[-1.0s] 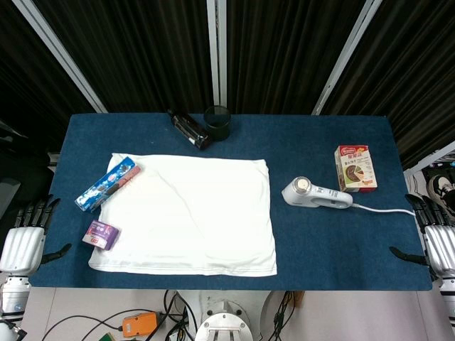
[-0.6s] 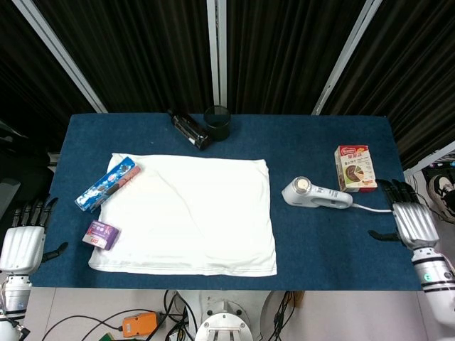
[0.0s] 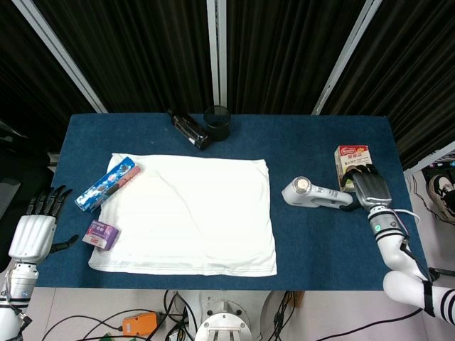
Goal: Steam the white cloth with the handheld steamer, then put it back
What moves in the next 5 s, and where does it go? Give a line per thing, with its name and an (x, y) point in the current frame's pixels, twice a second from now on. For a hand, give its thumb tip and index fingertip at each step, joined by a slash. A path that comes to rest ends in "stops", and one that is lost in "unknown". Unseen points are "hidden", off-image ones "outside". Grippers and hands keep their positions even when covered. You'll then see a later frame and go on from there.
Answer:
white handheld steamer: (315, 195) (315, 195) (315, 195) (315, 196) (315, 198) (314, 202) (305, 200) (297, 179) (267, 193) (248, 202) (241, 226)
left robot hand: (77, 237)/(72, 190) (82, 237)/(78, 190) (90, 239)/(90, 194) (91, 241)/(90, 195) (92, 242)/(91, 196) (94, 242)/(93, 197) (113, 239)/(121, 197) (156, 241)/(173, 212) (168, 239)/(179, 220) (172, 240)/(183, 223) (174, 241)/(185, 224)
right robot hand: (341, 207)/(342, 183) (326, 207)/(328, 184) (323, 210)/(325, 185) (321, 211)/(324, 187) (318, 214)/(322, 189) (315, 217)/(318, 193) (306, 212)/(309, 190) (300, 191)/(302, 168) (272, 204)/(271, 183) (254, 211)/(252, 190) (249, 235)/(243, 214)

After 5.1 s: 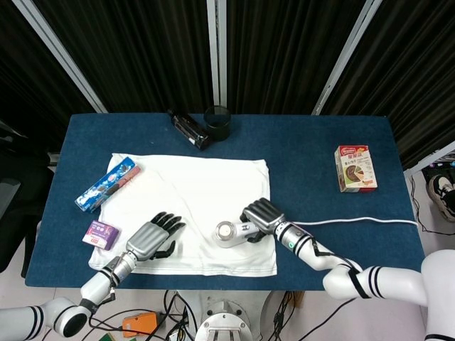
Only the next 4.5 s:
white handheld steamer: (240, 232) (241, 243) (238, 229) (256, 207) (252, 207) (242, 206) (260, 189) (295, 193) (315, 206) (312, 206)
left robot hand: (174, 242)/(186, 224) (175, 242)/(186, 224) (175, 241)/(186, 224) (175, 241)/(186, 223) (175, 240)/(186, 222) (175, 240)/(187, 222) (175, 240)/(187, 221) (168, 235)/(180, 215) (157, 231)/(167, 209) (153, 229)/(163, 206)
right robot hand: (248, 240)/(242, 220) (249, 249)/(242, 229) (245, 236)/(239, 217) (262, 215)/(259, 196) (257, 216)/(256, 197) (247, 215)/(245, 196) (263, 199)/(264, 180) (297, 205)/(300, 184) (319, 219)/(319, 193) (320, 220)/(314, 187)

